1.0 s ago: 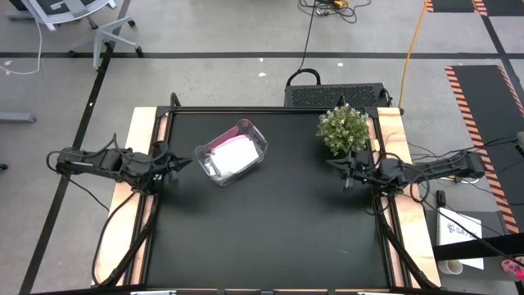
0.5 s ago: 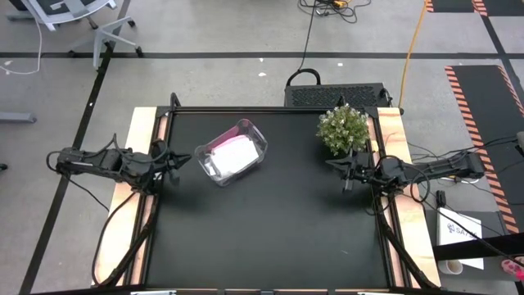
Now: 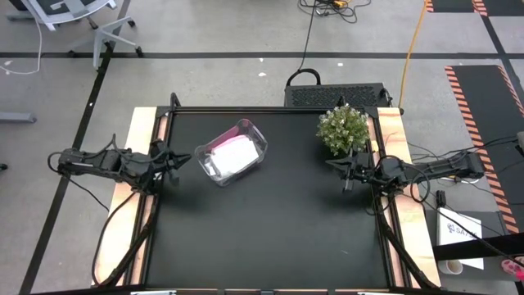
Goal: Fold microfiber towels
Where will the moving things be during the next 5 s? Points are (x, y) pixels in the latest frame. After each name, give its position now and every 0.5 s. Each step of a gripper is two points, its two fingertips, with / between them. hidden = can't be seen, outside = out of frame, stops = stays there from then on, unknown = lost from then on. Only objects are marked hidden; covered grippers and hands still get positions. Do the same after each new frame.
left gripper: (192, 157)/(192, 156) (201, 161)/(200, 160) (201, 161)/(200, 159) (201, 162)/(200, 160) (201, 171)/(201, 170) stops
right gripper: (326, 160)/(326, 161) (333, 157)/(332, 158) (339, 152)/(339, 154) (339, 152)/(338, 154) (338, 152)/(337, 154) (340, 151)/(339, 153) stops

